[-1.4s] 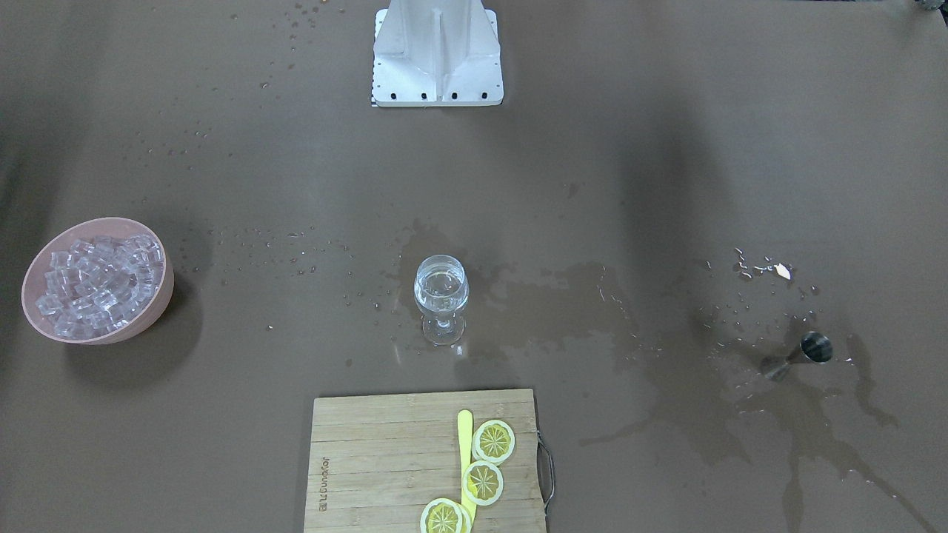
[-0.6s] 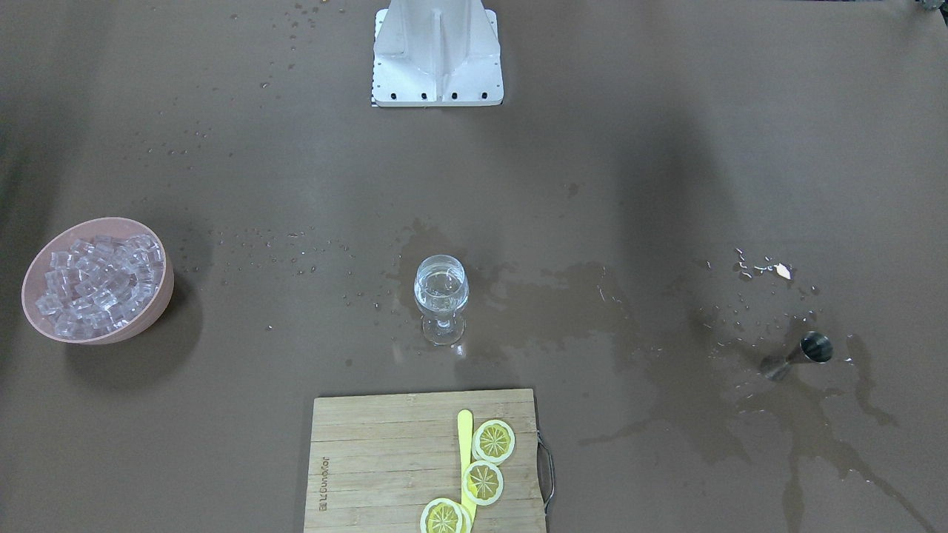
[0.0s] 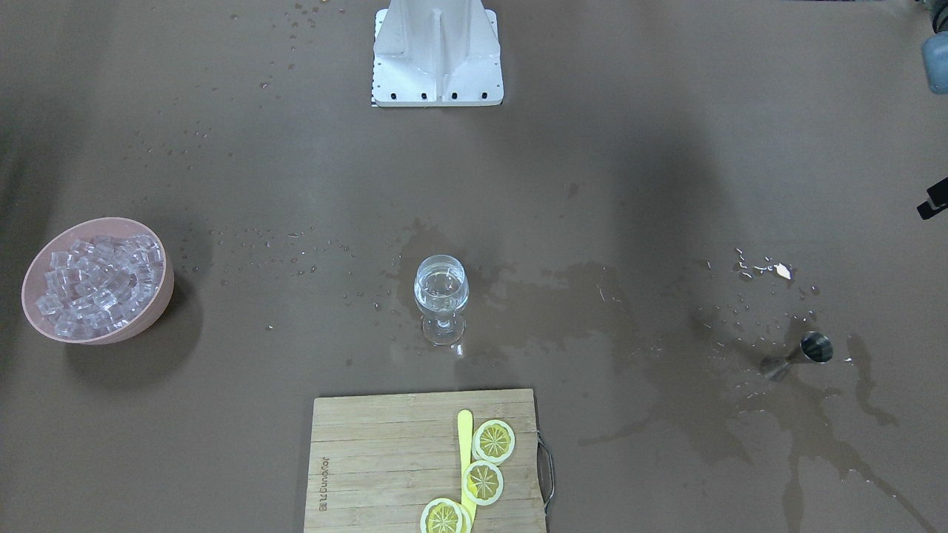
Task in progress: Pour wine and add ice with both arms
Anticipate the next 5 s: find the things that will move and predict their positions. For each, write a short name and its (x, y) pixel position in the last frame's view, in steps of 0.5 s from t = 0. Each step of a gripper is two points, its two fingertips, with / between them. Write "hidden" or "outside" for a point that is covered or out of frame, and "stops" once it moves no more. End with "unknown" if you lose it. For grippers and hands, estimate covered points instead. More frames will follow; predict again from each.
robot's left gripper: outside/(922, 213) (923, 241)/(877, 245) (895, 261)/(851, 263) (858, 281)/(814, 282) (828, 294)/(785, 295) (828, 306)/(785, 306) (815, 312)/(771, 312) (817, 320)/(770, 320) (807, 333)/(760, 334) (805, 335)/(757, 335) (802, 339)/(754, 339)
robot's right gripper: outside outside outside outside outside outside outside (3, 271)/outside (97, 272)/(31, 273) (121, 294)/(57, 296) (130, 317)/(70, 318)

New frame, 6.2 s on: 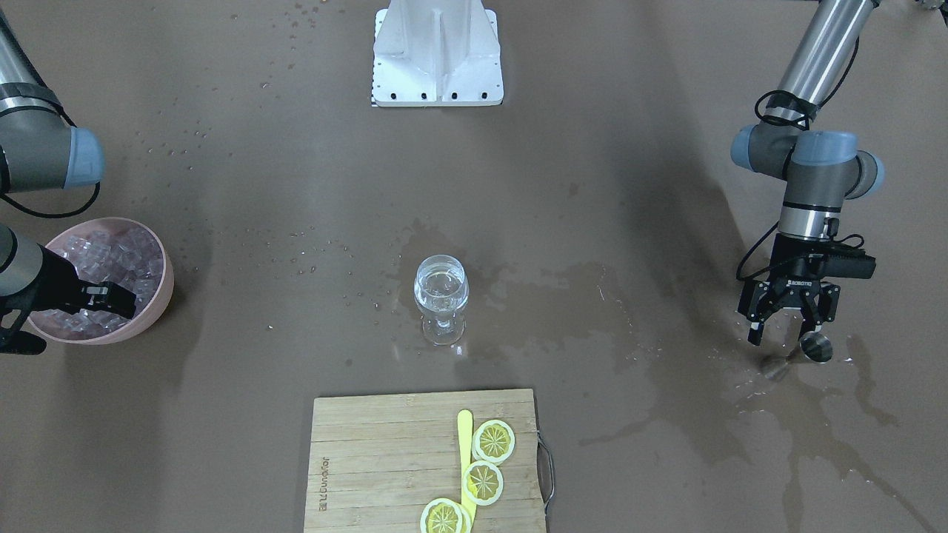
steel jigger: (798, 355) (798, 355) (798, 355) (798, 355) (798, 355) (798, 355) (798, 355) (802, 358) (810, 363) (813, 364) (822, 364)
robot's left gripper: (802, 348)/(755, 346) (809, 353)/(762, 352) (816, 364)/(769, 364) (814, 369)/(775, 369) (809, 372)/(777, 372) (809, 374)/(779, 374) (806, 375)/(782, 375) (802, 376)/(786, 376) (802, 377)/(789, 377) (803, 377)/(790, 377) (823, 380)/(810, 379)
robot's right gripper: (136, 312)/(84, 309) (139, 312)/(100, 310) (147, 309)/(121, 309) (153, 305)/(126, 305) (144, 301)/(117, 301) (140, 300)/(113, 299) (138, 300)/(111, 299) (131, 302)/(104, 301) stops

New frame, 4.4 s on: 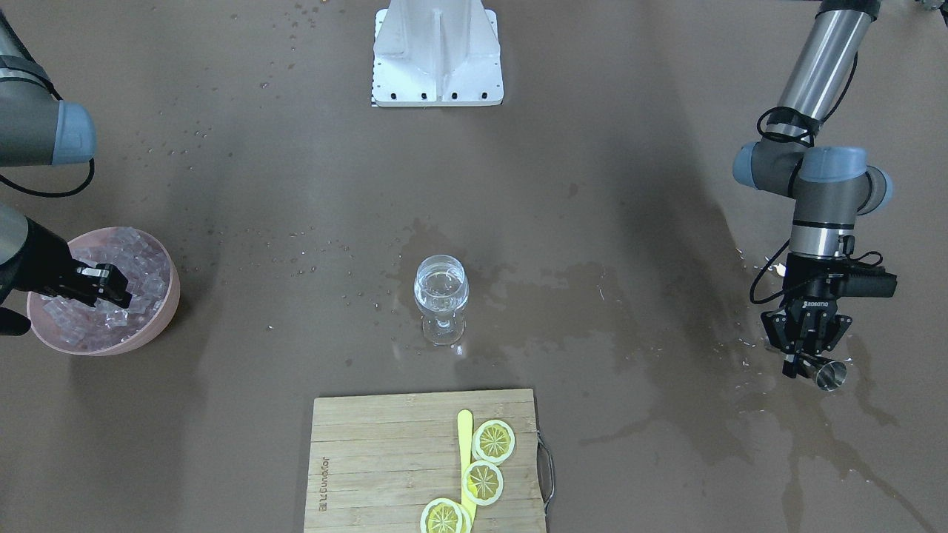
steel jigger: (812, 364) (821, 364) (841, 358) (857, 352) (855, 350) (821, 336) (781, 319) (738, 303) (659, 289) (579, 275) (540, 244)
robot's left gripper: (802, 377)/(790, 377) (819, 380)/(806, 379) (844, 376)/(831, 376) (854, 372)/(841, 372) (848, 371)/(835, 371) (829, 364)/(816, 364) (801, 353)/(787, 353) (738, 326)/(723, 326) (655, 319)/(640, 318) (571, 298)/(556, 296) (529, 259)/(514, 256)
robot's right gripper: (130, 303)/(103, 302) (130, 302)/(103, 301) (131, 302)/(103, 302) (131, 302)/(103, 302) (131, 303)/(102, 302) (144, 296)/(109, 296) (188, 276)/(151, 276) (178, 279)/(141, 279) (144, 287)/(106, 288) (140, 285)/(102, 285) (158, 279)/(120, 280)

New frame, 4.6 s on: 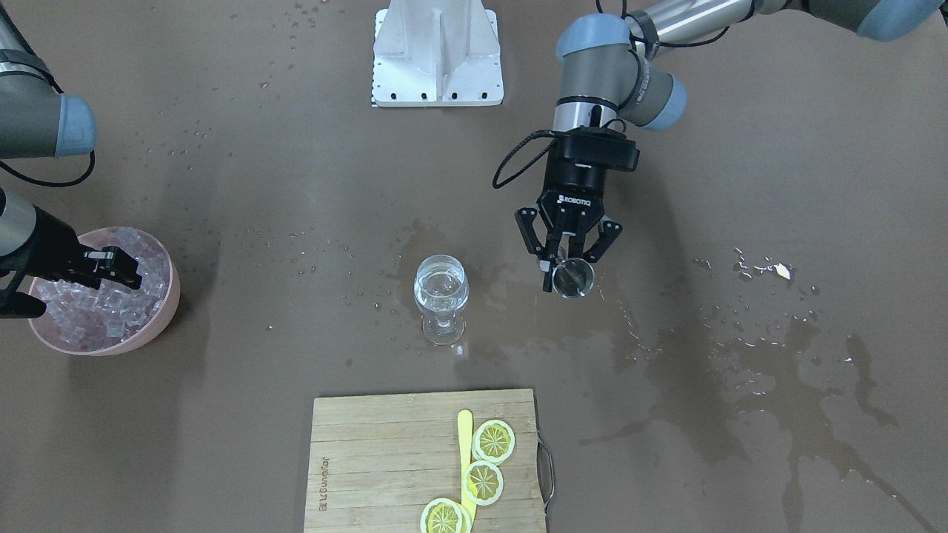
steel jigger: (567, 272) (535, 239) (508, 214) (490, 208) (478, 206) (474, 207) (478, 213) (477, 218) (474, 222) stops
robot's left gripper: (562, 293)/(546, 291) (526, 256)/(511, 252) (506, 240)/(491, 237) (493, 234)/(478, 231) (478, 229)/(463, 227) (479, 235)/(464, 232) (485, 246)/(469, 244) (483, 252)/(467, 250) stops
robot's right gripper: (142, 284)/(104, 284) (160, 279)/(122, 280) (164, 287)/(127, 288) (161, 288)/(148, 289) (155, 287)/(142, 288) (135, 291)/(121, 291) (126, 290)/(112, 290) (120, 289)/(106, 289) (101, 292)/(86, 293) (92, 296)/(77, 296) (96, 298)/(80, 298)

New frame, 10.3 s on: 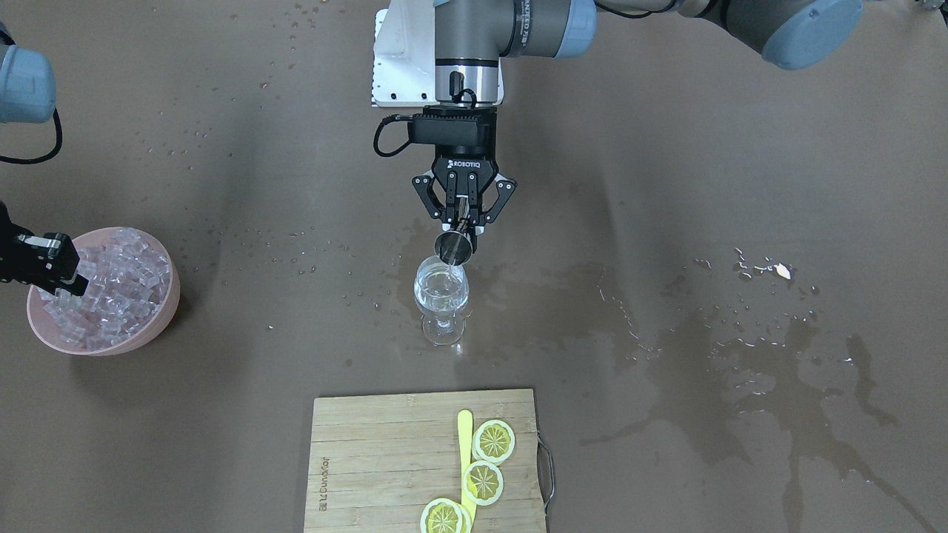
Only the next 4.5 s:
steel jigger: (459, 234) (460, 234) (460, 233) (458, 232) (456, 231) (457, 230) (463, 230) (473, 231) (484, 232) (504, 230)
clear ice cube: (71, 295) (96, 289) (118, 285) (138, 281) (159, 277) (189, 275) (208, 274) (214, 275) stops
robot's left gripper: (472, 253)/(458, 252) (474, 252)/(460, 251) (474, 251)/(460, 250) (471, 245)/(456, 244) (472, 245)/(458, 244) (475, 246)/(460, 245) (472, 244)/(457, 243) (475, 249)/(460, 249) (492, 251)/(477, 250) (523, 249)/(509, 248)
robot's right gripper: (88, 290)/(72, 291) (110, 288)/(94, 289) (135, 277)/(118, 278) (155, 275)/(137, 276) (179, 270)/(162, 271) (207, 269)/(190, 269) (233, 267)/(216, 267) stops

